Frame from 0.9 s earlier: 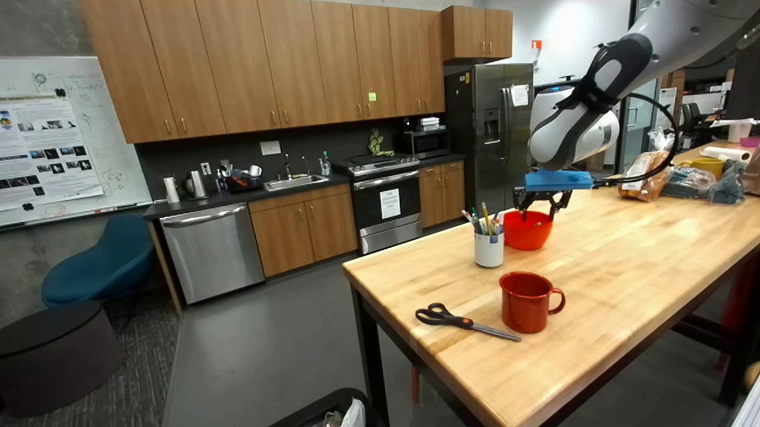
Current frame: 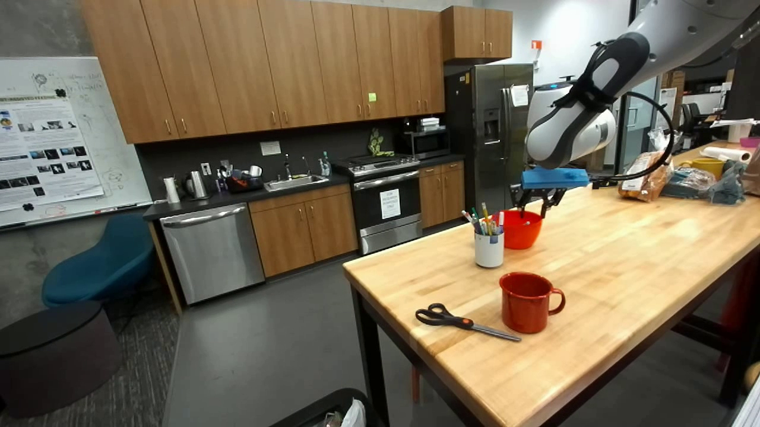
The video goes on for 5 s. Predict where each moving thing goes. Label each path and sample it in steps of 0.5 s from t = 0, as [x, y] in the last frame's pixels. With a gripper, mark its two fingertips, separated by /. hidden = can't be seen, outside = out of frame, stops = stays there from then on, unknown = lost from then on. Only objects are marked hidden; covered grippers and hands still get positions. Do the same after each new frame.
grey marker pen: [521, 229] hidden hidden [521, 229] [520, 226] [521, 222] [522, 207] [522, 190] [517, 188] [512, 193] [507, 204]
gripper: [541, 218]/[522, 218] [541, 215]/[509, 216] [541, 218]/[510, 219] [543, 223]/[514, 225] [532, 224]/[521, 224] [528, 222]/[524, 222] [528, 203]/[524, 204] [531, 184]/[527, 184] [524, 181]/[520, 182] [521, 184]/[517, 184] [514, 197]/[510, 197]

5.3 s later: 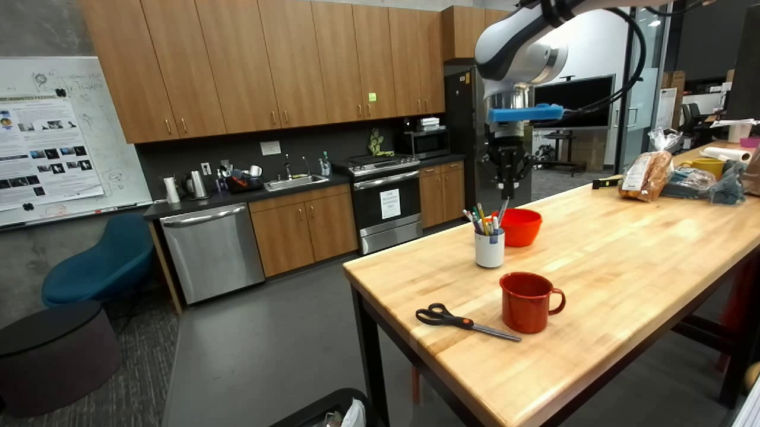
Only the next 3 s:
grey marker pen: [503, 210] [496, 226] [494, 237] stops
gripper: [511, 201]/[506, 201] [511, 205]/[497, 206] [523, 188]/[492, 191] [533, 175]/[502, 179] [551, 174]/[524, 178] [575, 171]/[549, 175] [590, 166]/[566, 169]

